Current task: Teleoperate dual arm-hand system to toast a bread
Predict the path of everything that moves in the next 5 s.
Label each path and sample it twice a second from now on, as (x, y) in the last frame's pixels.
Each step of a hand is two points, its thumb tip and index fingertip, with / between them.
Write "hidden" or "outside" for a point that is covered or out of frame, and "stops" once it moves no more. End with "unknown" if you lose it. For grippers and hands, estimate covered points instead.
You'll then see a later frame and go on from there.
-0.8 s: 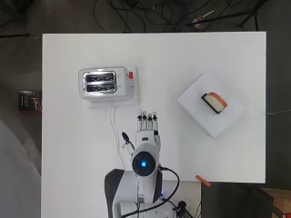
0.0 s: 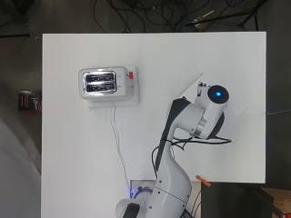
slice of bread with orange crust: hidden hidden hidden (200, 83) (116, 74) hidden hidden (101, 71) hidden hidden hidden
white five-fingered robot hand: (199, 107)/(201, 89) (203, 103)/(206, 88) (206, 99)/(211, 86) (199, 89)/(205, 78) (115, 79)/(116, 68) (100, 76)/(98, 64) (102, 77)/(99, 66) (103, 78)/(100, 67) (104, 80)/(102, 64) (104, 82)/(101, 71) (123, 83)/(120, 71)

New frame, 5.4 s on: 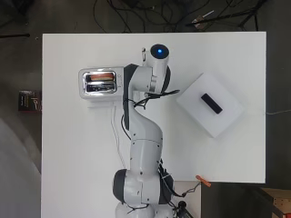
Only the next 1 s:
white five-fingered robot hand: (139, 84)/(135, 71) (140, 85)/(134, 75) (140, 88)/(135, 78)

